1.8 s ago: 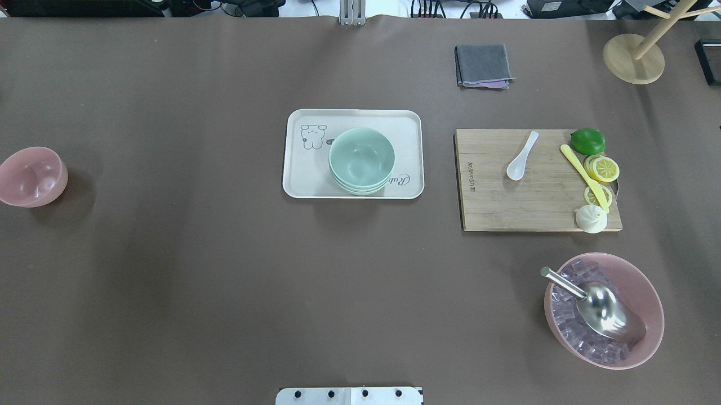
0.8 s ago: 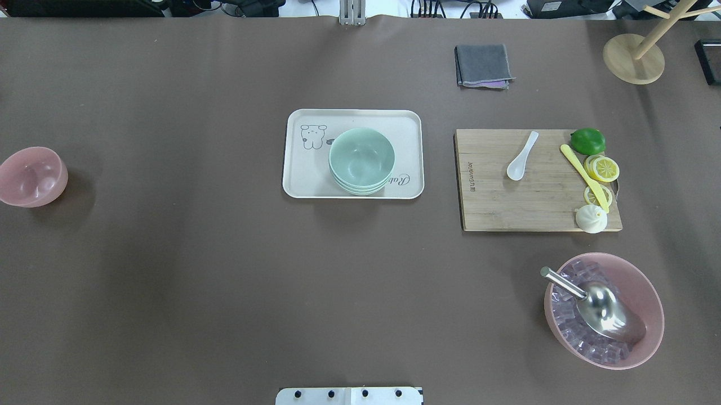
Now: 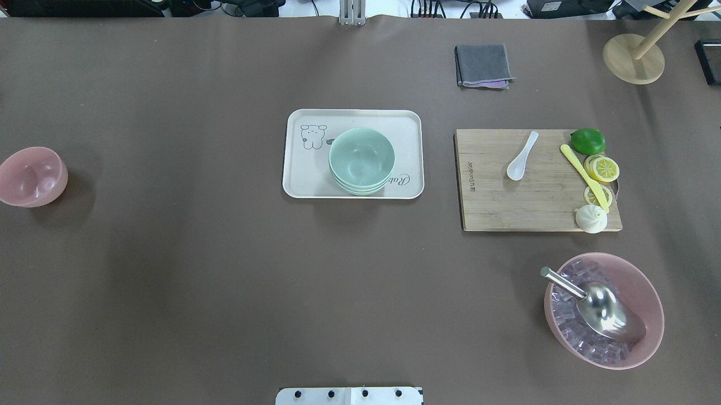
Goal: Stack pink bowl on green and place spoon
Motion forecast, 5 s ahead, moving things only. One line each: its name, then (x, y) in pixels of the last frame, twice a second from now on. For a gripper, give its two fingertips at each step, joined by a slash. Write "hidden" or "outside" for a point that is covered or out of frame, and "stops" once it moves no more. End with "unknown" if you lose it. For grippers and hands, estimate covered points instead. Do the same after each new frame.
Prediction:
small pink bowl: (33, 177) (33, 177) (33, 177) (33, 177) (33, 177) (34, 177) (43, 176) (127, 144) (211, 112) (338, 128) (359, 138)
robot's left gripper: outside outside outside outside outside/(18, 169) outside/(27, 184) (25, 181)/(41, 186) (93, 136)/(94, 137) (223, 113)/(225, 112) (310, 130)/(312, 130) (329, 140)/(331, 140)
robot's right gripper: outside outside outside outside outside outside outside outside (646, 132)/(686, 131) (561, 153)/(601, 155) (536, 158)/(576, 162)

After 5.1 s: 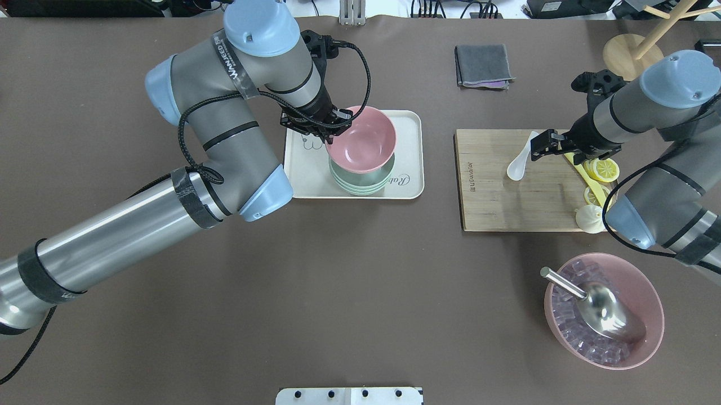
white ceramic spoon: (522, 158) (522, 158) (522, 158) (522, 158) (519, 156) (468, 146) (411, 139) (380, 144) (379, 157) stops
robot's left gripper: (331, 140)/(333, 141) (335, 141)/(336, 141) (331, 141)/(338, 141) (313, 139)/(352, 140) (312, 140)/(351, 141) (303, 144)/(342, 146) (263, 145)/(301, 150) (249, 140)/(288, 146) (163, 128)/(200, 137) (58, 138)/(93, 147) (19, 148)/(56, 155)
robot's right gripper: (535, 157)/(574, 161) (521, 148)/(560, 154) (509, 137)/(547, 149) (514, 145)/(540, 153) (523, 147)/(526, 148) (473, 126)/(476, 127) (394, 127)/(397, 129) (415, 122)/(440, 137) (592, 106)/(634, 116) outside outside

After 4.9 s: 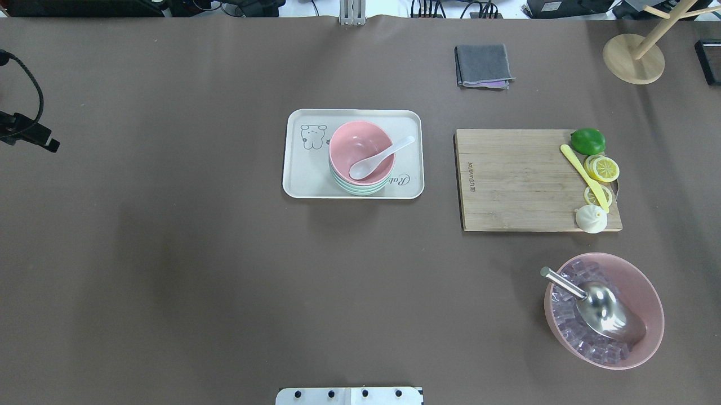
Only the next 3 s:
robot's left gripper: (25, 147)/(62, 153) outside/(19, 164) stops

